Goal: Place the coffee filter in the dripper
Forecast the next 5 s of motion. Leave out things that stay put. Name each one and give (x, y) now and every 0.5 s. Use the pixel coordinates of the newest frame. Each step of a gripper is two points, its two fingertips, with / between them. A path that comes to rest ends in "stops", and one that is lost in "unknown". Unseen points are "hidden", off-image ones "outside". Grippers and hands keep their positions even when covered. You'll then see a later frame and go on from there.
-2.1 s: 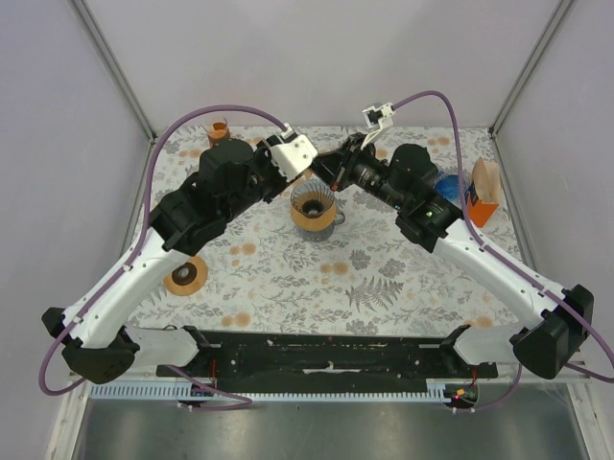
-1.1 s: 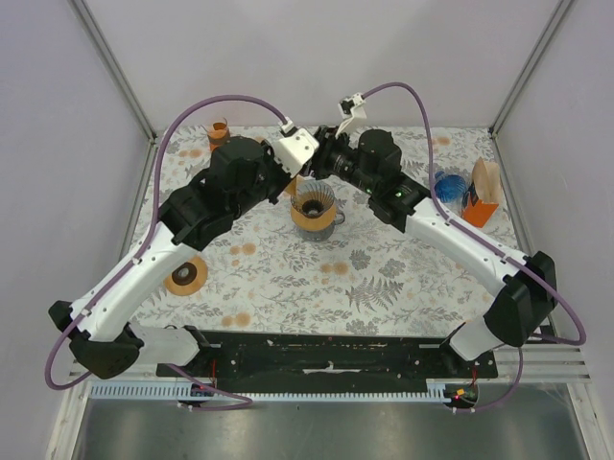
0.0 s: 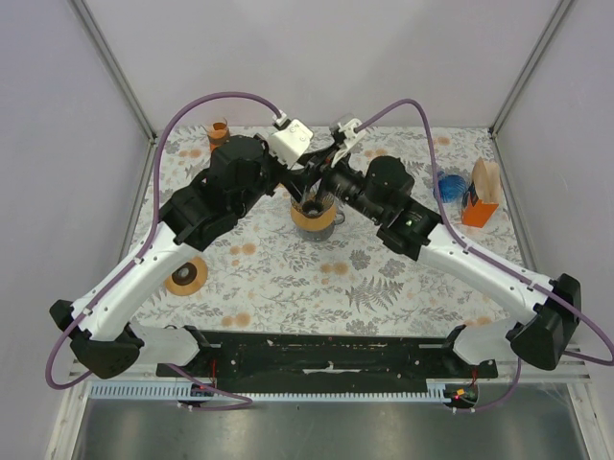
brown paper coffee filter: (296, 176) (297, 172) (298, 167) (299, 165) (299, 177) (300, 177) (303, 180) (306, 184) (310, 188) (309, 188) (306, 185)
robot's left gripper: (278, 156)/(278, 156) (279, 153)/(279, 153) (277, 155)/(277, 155) (276, 158)/(276, 158) (285, 166)/(285, 166) (281, 163)/(281, 163) (276, 161)/(292, 176) (268, 162)/(289, 175) (277, 174)/(302, 181) (283, 185)/(299, 188) (288, 190)/(288, 190)
robot's right gripper: (278, 172)/(297, 156) (277, 172)/(295, 162) (298, 157)/(298, 157) (307, 152)/(314, 149) (287, 157)/(301, 148) (303, 150)/(303, 150) (309, 152)/(309, 152) (316, 178)/(316, 178) (313, 189)/(313, 189) (314, 191)/(314, 191) (318, 192)/(318, 192)

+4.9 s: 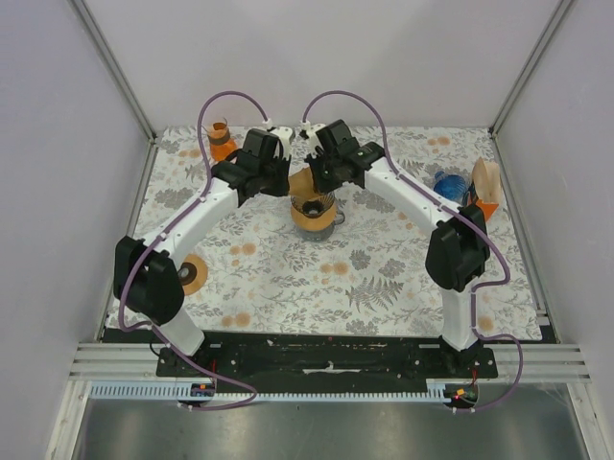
brown paper coffee filter: (306, 185) (306, 186) (304, 188) (306, 184) (310, 178) (313, 173) (313, 167) (313, 160) (311, 170) (306, 184) (308, 187)
robot's left gripper: (287, 188)/(288, 188) (289, 191)/(289, 191) (291, 184)/(291, 184) (304, 170)/(304, 170) (310, 172)/(310, 172) (308, 173)/(308, 173) (308, 172)/(308, 172) (307, 172)/(307, 172) (297, 168)/(297, 168) (297, 172)/(297, 172) (296, 181)/(296, 181)
robot's right gripper: (317, 190)/(317, 190) (312, 190)/(320, 186) (329, 190)/(344, 167) (334, 198)/(348, 163) (321, 193)/(333, 158) (322, 180)/(325, 171) (326, 174)/(326, 174) (327, 169)/(327, 169) (333, 186)/(350, 154) (318, 168)/(338, 149) (312, 193)/(325, 185)

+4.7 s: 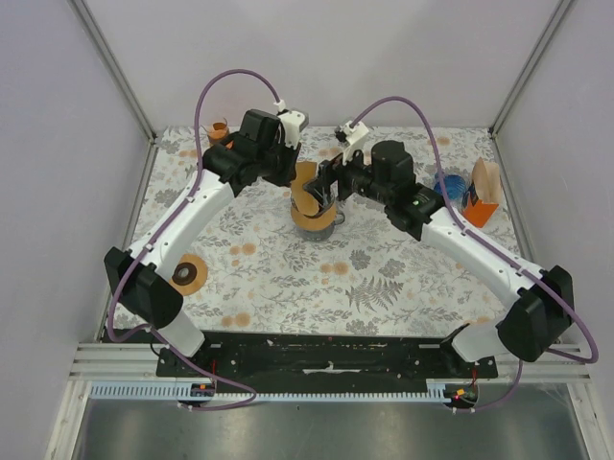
robot's left gripper: (296, 176)/(296, 176) (296, 183)/(296, 183) (295, 188)/(295, 189) (291, 181)/(299, 184) (295, 188)/(295, 188) (291, 183)/(299, 185) (279, 186)/(295, 188) (282, 195)/(297, 194) (288, 198)/(296, 195) stops
robot's right gripper: (306, 185)/(327, 169) (319, 195)/(324, 192) (326, 177)/(326, 177) (322, 190)/(322, 190) (313, 183)/(327, 175) (311, 181)/(311, 181) (313, 206)/(313, 206) (312, 206)/(312, 206) (309, 207)/(309, 207) (307, 208)/(309, 207) (309, 190)/(314, 187)

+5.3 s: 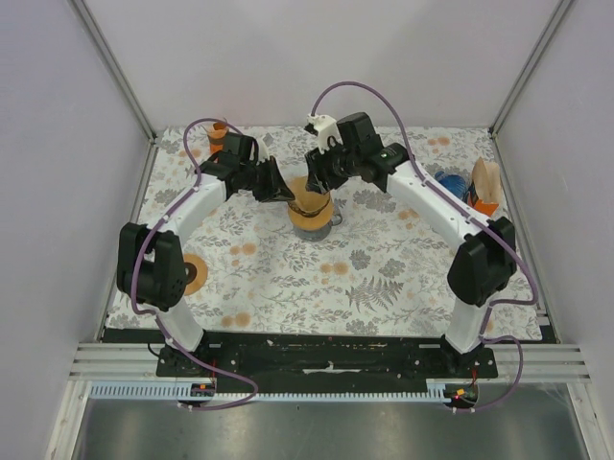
brown paper coffee filter: (309, 195) (309, 195) (305, 193) (307, 193) (307, 193) (307, 192) (307, 191) (307, 192) (307, 190) (371, 164) (390, 155)
glass dripper with wooden collar on mug: (312, 211) (312, 211) (310, 208) (310, 209) (310, 209) (310, 209) (310, 209) (310, 208) (310, 204) (369, 177) (389, 170)
robot's left gripper: (292, 198)/(293, 198) (292, 198)/(293, 198) (288, 197)/(289, 196) (286, 199)/(295, 196) (282, 190)/(297, 187) (280, 183)/(296, 181) (281, 175)/(290, 175) (273, 198)/(285, 194) (272, 195)/(283, 190) (272, 189)/(284, 185) (272, 188)/(284, 184)
robot's right gripper: (307, 188)/(318, 179) (306, 189)/(323, 176) (310, 187)/(311, 186) (312, 190)/(320, 183) (309, 194)/(325, 180) (311, 185)/(328, 169) (305, 178)/(305, 178) (306, 204)/(306, 204) (307, 203)/(307, 203) (367, 176)/(367, 176) (390, 167)/(394, 165)

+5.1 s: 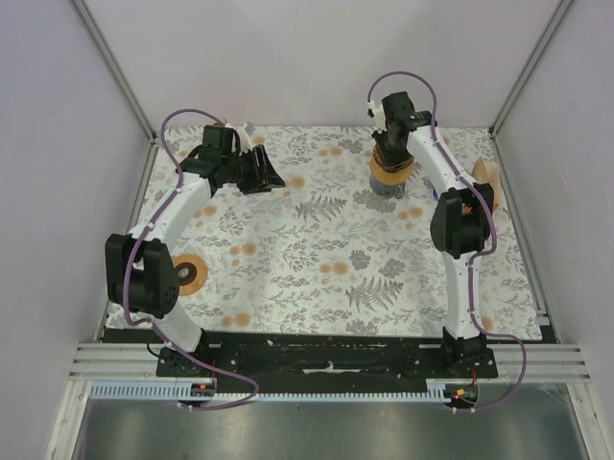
orange glass carafe: (221, 141) (221, 141) hidden hidden hidden (221, 141) (219, 143) (236, 170) (277, 223) (294, 244) (296, 245)
robot's left gripper: (272, 188)/(284, 184) (272, 188)/(284, 184) (272, 187)/(283, 183) (268, 181)/(280, 177) (238, 156)/(262, 153) (191, 121)/(216, 112) (194, 135)/(207, 130) (219, 149)/(219, 149) (284, 203)/(284, 203) (290, 219)/(298, 236) (186, 182)/(210, 197)
robot's right gripper: (389, 167)/(394, 165) (389, 160)/(396, 157) (393, 158)/(393, 158) (395, 136)/(402, 133) (417, 134)/(449, 126) (417, 149)/(453, 142) (416, 155)/(451, 148) (416, 156)/(451, 148) (413, 157)/(448, 148) (413, 162)/(448, 153) (408, 173)/(441, 167)

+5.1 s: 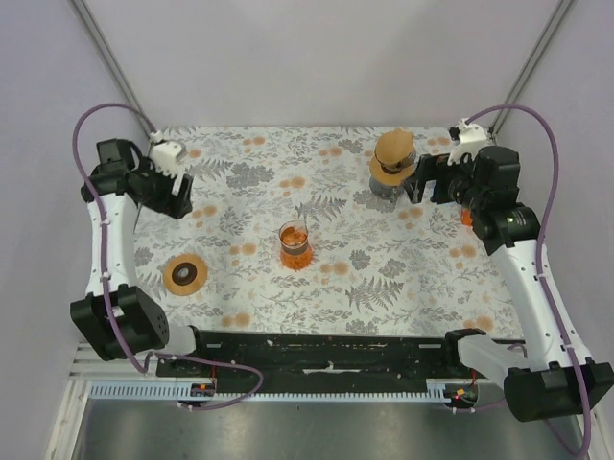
wooden ring holder: (185, 274) (185, 274) (185, 274) (191, 266) (201, 248) (202, 238) (198, 240) (201, 237) (233, 214) (278, 181) (276, 174)
robot's left gripper: (168, 198)/(191, 209) (173, 266)/(183, 270) (173, 269)/(184, 274) (182, 262)/(182, 262) (196, 231)/(196, 231) (195, 228)/(195, 228) (190, 232)/(190, 232) (192, 228)/(192, 228) (188, 220)/(216, 238) (215, 186)/(228, 195) (248, 186)/(252, 188)
robot's right gripper: (402, 182)/(433, 176) (388, 206)/(415, 200) (387, 206)/(415, 199) (388, 207)/(416, 201) (364, 211)/(390, 196) (238, 245)/(256, 221) (204, 245)/(219, 227) (203, 235)/(215, 220) (242, 217)/(242, 217) (294, 191)/(294, 191) (281, 190)/(281, 190)

